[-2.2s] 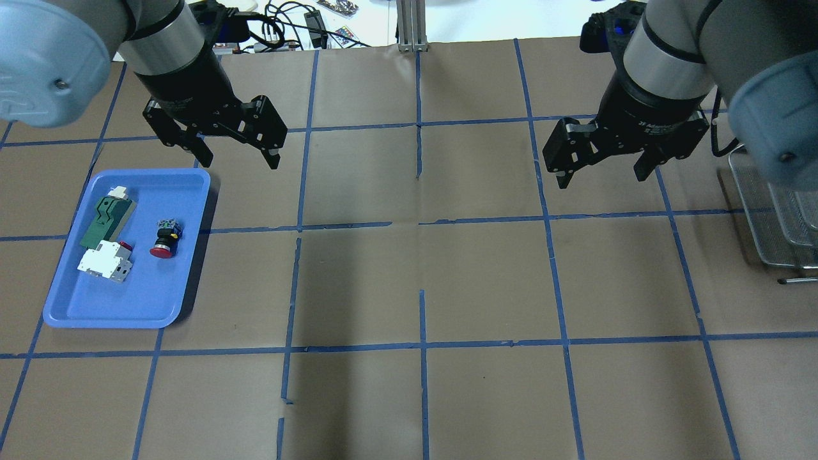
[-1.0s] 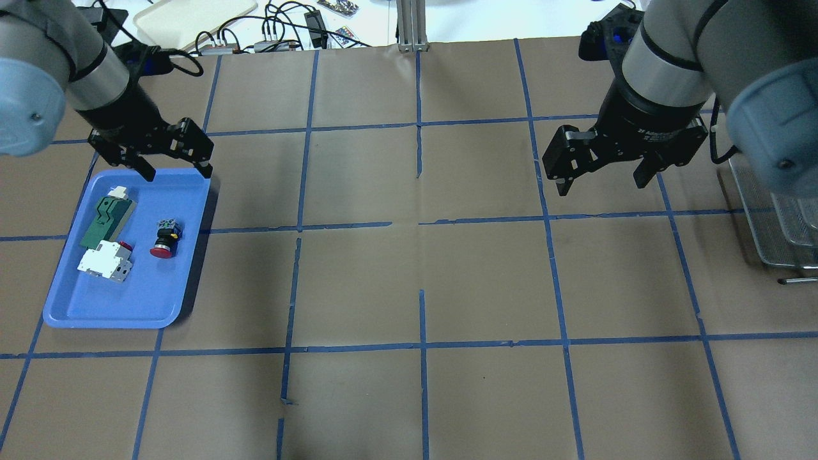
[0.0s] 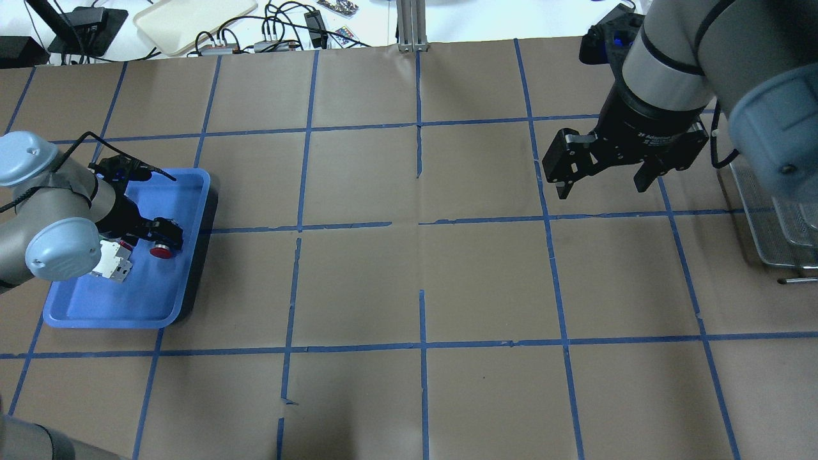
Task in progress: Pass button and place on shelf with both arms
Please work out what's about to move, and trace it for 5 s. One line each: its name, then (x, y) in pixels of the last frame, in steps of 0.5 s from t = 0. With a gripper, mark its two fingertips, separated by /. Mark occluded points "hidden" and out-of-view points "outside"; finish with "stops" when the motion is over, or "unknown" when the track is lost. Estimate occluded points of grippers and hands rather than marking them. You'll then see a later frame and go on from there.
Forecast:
red-capped push button: (166, 238) (169, 235) (191, 213) (212, 191) (279, 166) (338, 148) (380, 145) (425, 139) (471, 140) (481, 137) (483, 135)
robot's left gripper: (139, 243)/(179, 246) (146, 254)/(177, 256) (152, 249)/(169, 251) (185, 206)/(199, 214) (265, 172)/(273, 186) (322, 154)/(327, 171) (365, 149)/(368, 167) (412, 139)/(416, 159) (456, 141)/(460, 163) (462, 137)/(467, 160) (464, 135)/(469, 158)
robot's right gripper: (564, 192)/(636, 186) (564, 195)/(636, 189) (566, 194)/(637, 186) (565, 191)/(636, 186) (550, 168)/(619, 184) (521, 132)/(572, 176) (515, 93)/(546, 156) (499, 95)/(520, 159) (503, 77)/(522, 141) (510, 93)/(533, 152) (500, 94)/(522, 154)

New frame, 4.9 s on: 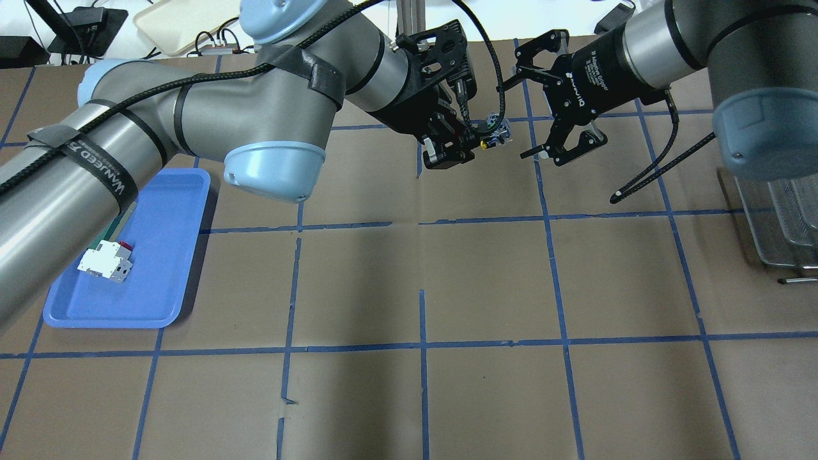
red-capped push button: (483, 135) (484, 131) (484, 129) (484, 129) (484, 129) (484, 128) (484, 128) (516, 118) (593, 125) (709, 132) (803, 138)
robot's left gripper: (464, 136)/(468, 158) (465, 133)/(470, 156) (465, 130)/(471, 153) (465, 131)/(471, 154) (465, 130)/(470, 154) (464, 130)/(469, 153) (454, 121)/(464, 161) (399, 108)/(419, 155) (310, 114)/(345, 149) (248, 133)/(297, 155) (215, 150)/(272, 160)
robot's right gripper: (503, 93)/(525, 153) (491, 100)/(512, 159) (488, 103)/(508, 160) (485, 100)/(505, 157) (482, 105)/(500, 157) (482, 123)/(491, 150) (483, 118)/(492, 146) (504, 110)/(514, 136) (582, 109)/(599, 129) (694, 119)/(720, 127) (811, 120)/outside

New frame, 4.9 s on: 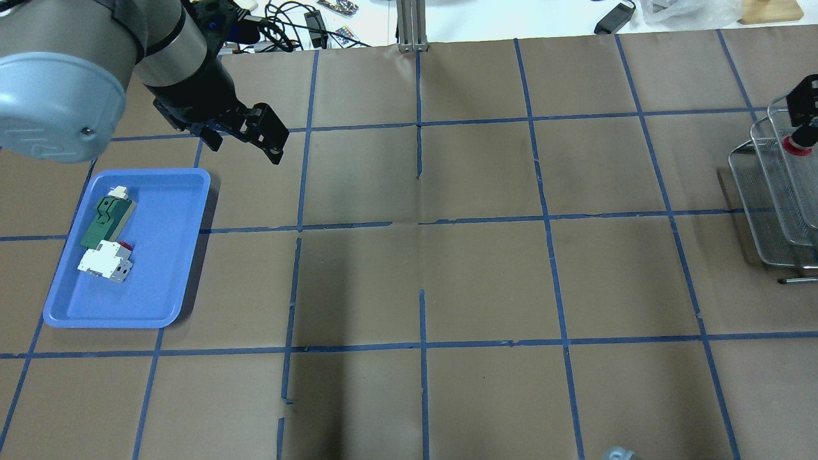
robot's left gripper: (222, 148)/(278, 160) (206, 156)/(264, 160) (204, 159)/(264, 159) (200, 164)/(261, 164) (196, 166)/(257, 166) (194, 166)/(256, 166) (193, 166)/(255, 166) (189, 167)/(251, 167) stops
robot's right gripper: (794, 119)/outside outside outside outside outside outside (750, 188)/outside (642, 198)/(716, 197) (591, 200)/(664, 198) (586, 185)/(658, 183) (583, 187)/(655, 185)

